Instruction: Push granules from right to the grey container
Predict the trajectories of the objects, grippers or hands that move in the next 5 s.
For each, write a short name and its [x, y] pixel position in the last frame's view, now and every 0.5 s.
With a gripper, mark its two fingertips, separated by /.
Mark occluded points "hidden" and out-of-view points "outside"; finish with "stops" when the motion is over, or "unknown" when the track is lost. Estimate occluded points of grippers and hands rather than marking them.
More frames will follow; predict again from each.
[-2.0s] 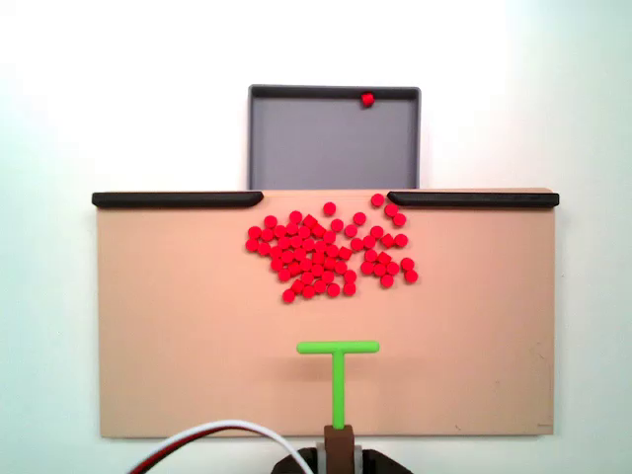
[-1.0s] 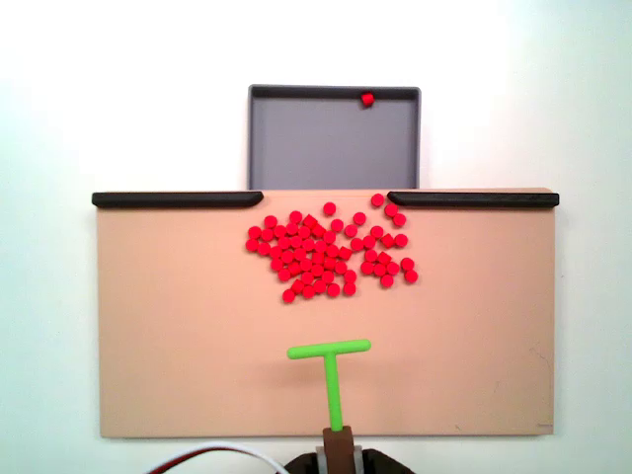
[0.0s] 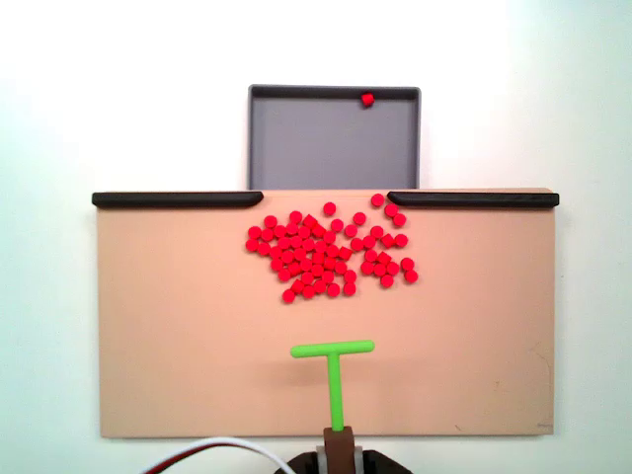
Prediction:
green T-shaped pusher with brown handle: [336, 401] [336, 401] [366, 404] [457, 416] [479, 433] [520, 380] [516, 336] [501, 311] [494, 292] [484, 288] [473, 284]
black robot gripper: [319, 456]/[360, 455] [318, 456]/[360, 455] [353, 459]/[394, 458] [462, 472]/[502, 472] [525, 472]/[542, 442] [565, 427]/[583, 388] [559, 374]/[574, 339] [542, 351]/[558, 311] [533, 334]/[549, 289] [523, 329]/[539, 284] [513, 324]/[528, 279]

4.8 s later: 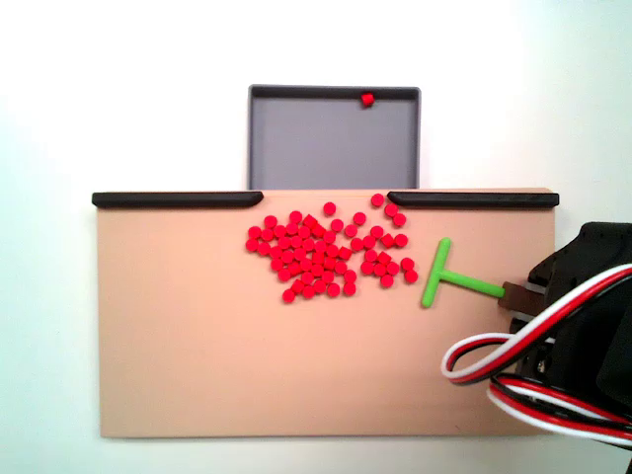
green T-shaped pusher with brown handle: [478, 285] [465, 281] [456, 278] [453, 277] [448, 274] [446, 273] [446, 272] [442, 270] [436, 267] [429, 264] [425, 261]
black robot gripper: [517, 326]/[533, 281] [506, 320]/[520, 275] [497, 316]/[510, 270] [494, 314]/[507, 269] [488, 313]/[502, 266] [486, 311]/[501, 265] [485, 310]/[501, 265] [479, 308]/[496, 263] [472, 307]/[490, 261] [465, 303]/[484, 258] [460, 300]/[479, 255]

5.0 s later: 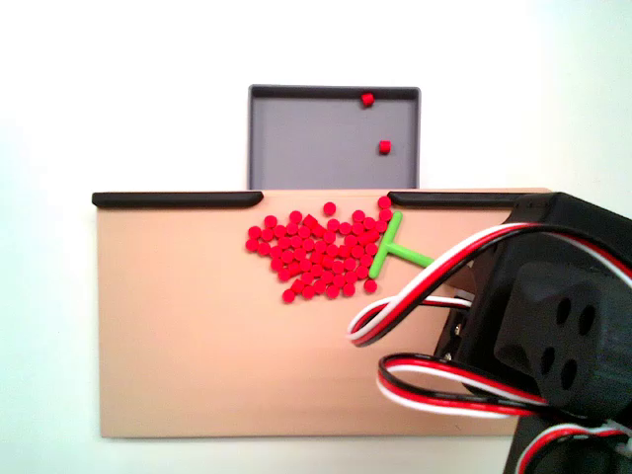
green T-shaped pusher with brown handle: [425, 261] [417, 258] [412, 256] [407, 255] [402, 254] [425, 254] [437, 296] [380, 364] [339, 387] [314, 391] [312, 391]
black robot gripper: [460, 300]/[479, 255] [451, 297]/[469, 252] [445, 295]/[463, 250] [440, 294]/[458, 249] [434, 293]/[451, 248] [453, 300]/[476, 256] [447, 355]/[487, 326] [364, 427]/[414, 421] [315, 444]/[361, 446] [289, 448]/[336, 451] [289, 449]/[335, 450]

